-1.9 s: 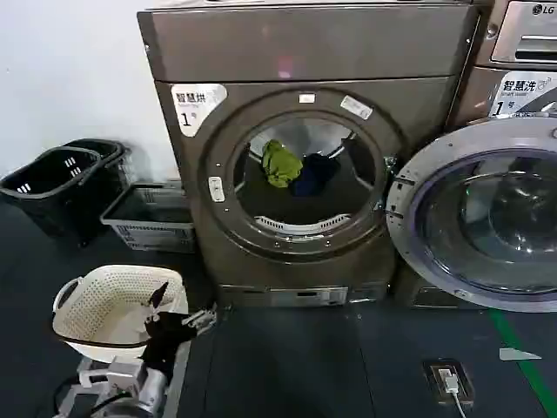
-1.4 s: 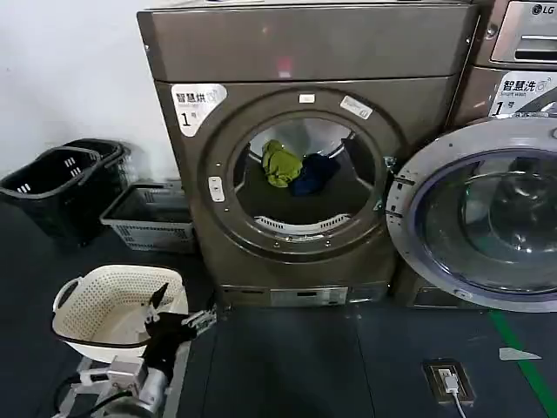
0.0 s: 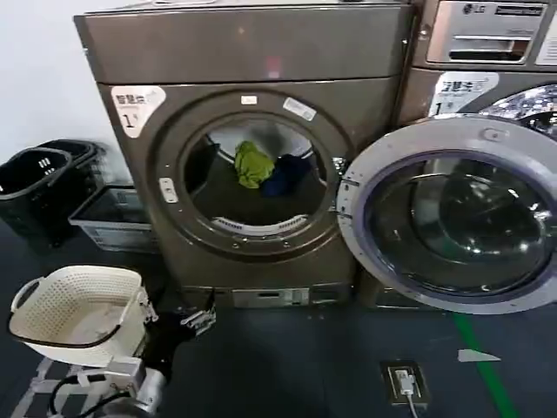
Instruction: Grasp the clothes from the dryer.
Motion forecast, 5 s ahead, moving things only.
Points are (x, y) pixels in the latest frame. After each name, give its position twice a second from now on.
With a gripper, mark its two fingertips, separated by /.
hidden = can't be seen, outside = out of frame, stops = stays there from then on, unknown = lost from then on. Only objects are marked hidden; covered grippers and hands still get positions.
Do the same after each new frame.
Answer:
green cloth: (253, 165) (244, 165) (238, 165) (238, 170) (237, 175) (236, 181) (234, 187) (232, 193) (234, 199) (231, 209) hidden

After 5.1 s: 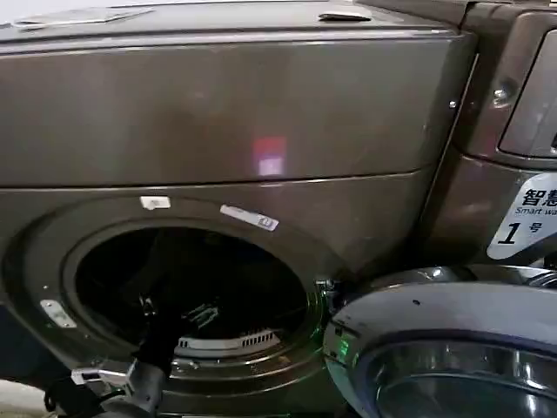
black robot gripper: (168, 275)/(216, 281) (168, 275)/(216, 281) (168, 275)/(216, 281) (171, 270)/(218, 276) (178, 259)/(221, 265) (180, 252)/(218, 257) (178, 250)/(214, 254) (178, 254)/(211, 258) (178, 259)/(209, 263) (180, 263)/(209, 265) (182, 264)/(208, 267)

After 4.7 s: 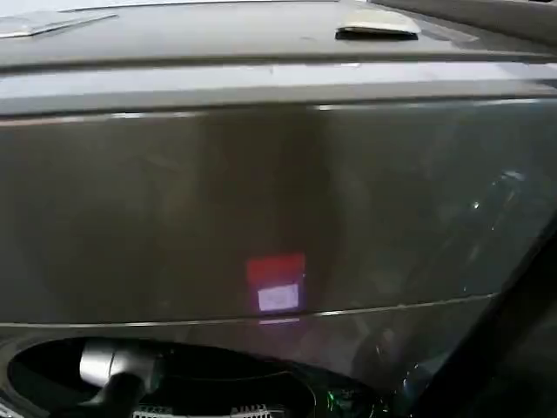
black robot gripper: (180, 264)/(209, 266) (183, 265)/(208, 267) (187, 266)/(205, 268) (192, 267)/(200, 268) (194, 267)/(198, 268) (193, 265)/(197, 266) (191, 264)/(196, 265) (196, 259)/(200, 259) (202, 255)/(207, 256) (205, 257)/(211, 258) (205, 259)/(210, 259)

